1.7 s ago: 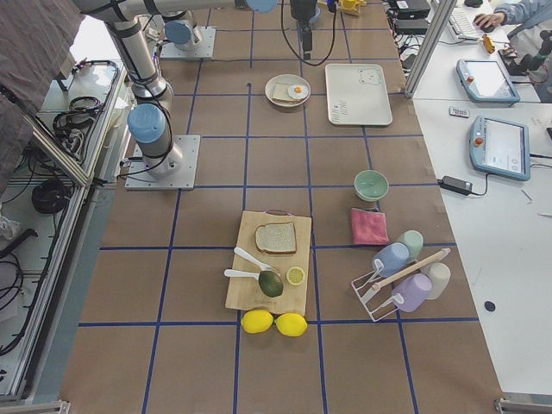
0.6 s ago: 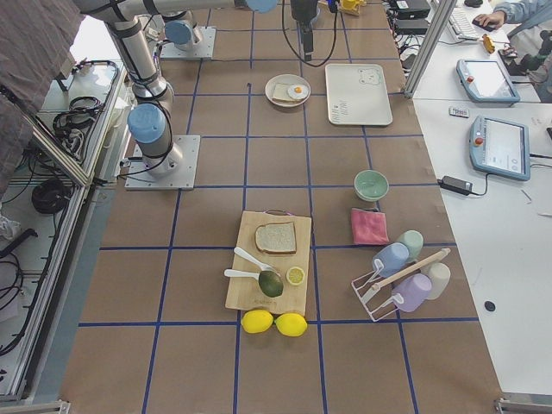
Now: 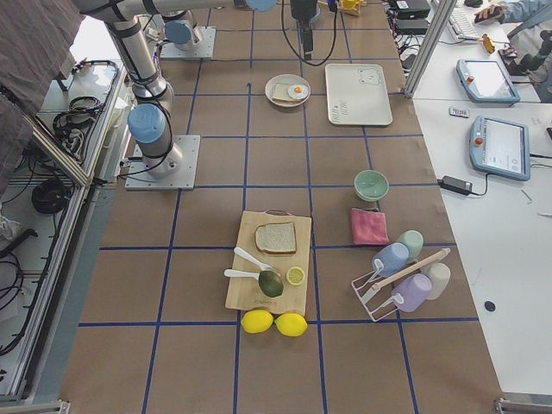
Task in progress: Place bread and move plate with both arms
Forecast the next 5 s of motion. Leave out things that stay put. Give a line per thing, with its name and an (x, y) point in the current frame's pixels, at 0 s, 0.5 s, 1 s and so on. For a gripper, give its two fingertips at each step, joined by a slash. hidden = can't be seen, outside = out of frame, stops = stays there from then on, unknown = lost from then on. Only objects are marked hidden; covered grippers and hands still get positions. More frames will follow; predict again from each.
robot's right gripper: (305, 44)/(308, 60) (303, 46)/(306, 62) (304, 48)/(307, 64) (305, 89)/(307, 107) (294, 160)/(294, 179) (283, 201)/(281, 216) (282, 216)/(280, 228) (281, 219)/(279, 230) (280, 223)/(279, 226) (279, 227)/(279, 227) (286, 221)/(285, 222)

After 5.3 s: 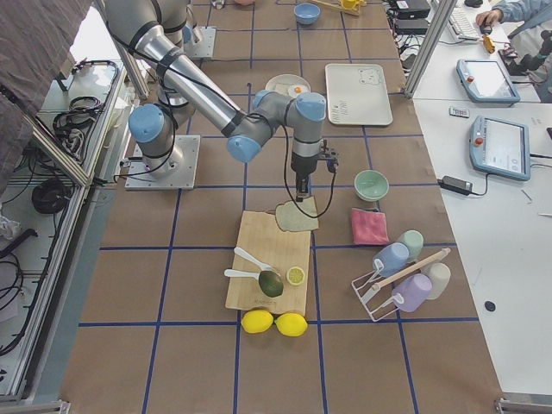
top bread slice: (297, 216) (309, 156) (298, 101) (293, 93) (289, 87) (288, 85) (288, 86) stops
robot's left gripper: outside outside outside outside outside outside outside outside outside outside outside/(290, 3)
robot's right gripper: (300, 201)/(300, 201) (314, 143)/(314, 144) (300, 87)/(300, 88) (288, 73)/(288, 74) (288, 70)/(287, 70) (290, 72)/(290, 72) (290, 72)/(290, 73) (292, 75)/(292, 75) (295, 73)/(292, 78) (308, 66)/(306, 78) (314, 60)/(318, 74)

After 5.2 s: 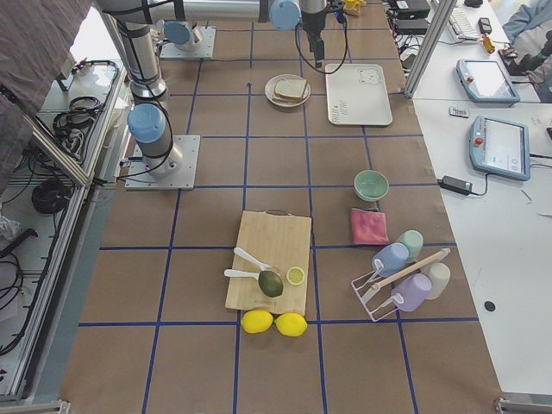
top bread slice: (291, 89) (291, 89) (291, 89) (291, 89) (291, 89) (294, 88) (297, 87) (310, 80) (327, 70) (344, 68) (354, 78)
round cream plate: (287, 91) (287, 91) (287, 91) (287, 91) (287, 91) (290, 90) (293, 90) (306, 83) (323, 72) (340, 70) (350, 80)
robot's left gripper: (290, 1)/(293, 11) (297, 27)/(299, 37) (295, 51)/(297, 59) (290, 67)/(291, 75) (288, 72)/(289, 79) (288, 77)/(288, 79) (289, 76)/(290, 76) (298, 63)/(298, 64) (311, 53)/(312, 53) (333, 54)/(333, 55) (344, 69)/(344, 70)
robot's right gripper: (313, 53)/(318, 68) (307, 49)/(314, 64) (303, 48)/(309, 64) (303, 48)/(306, 64) (302, 46)/(306, 63) (302, 46)/(306, 63) (302, 47)/(306, 63) (302, 47)/(306, 64) (303, 47)/(307, 64) stops

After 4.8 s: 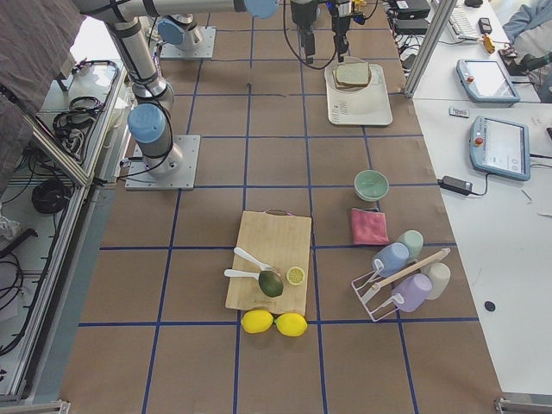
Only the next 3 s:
top bread slice: (353, 74) (355, 82) (358, 89) stops
round cream plate: (348, 76) (351, 84) (354, 92) stops
robot's left gripper: (340, 62)/(341, 62) (345, 73)/(345, 74) (346, 77)/(346, 77) (345, 69)/(350, 72) (336, 46)/(344, 52) (316, 12)/(323, 21) outside/(299, 3)

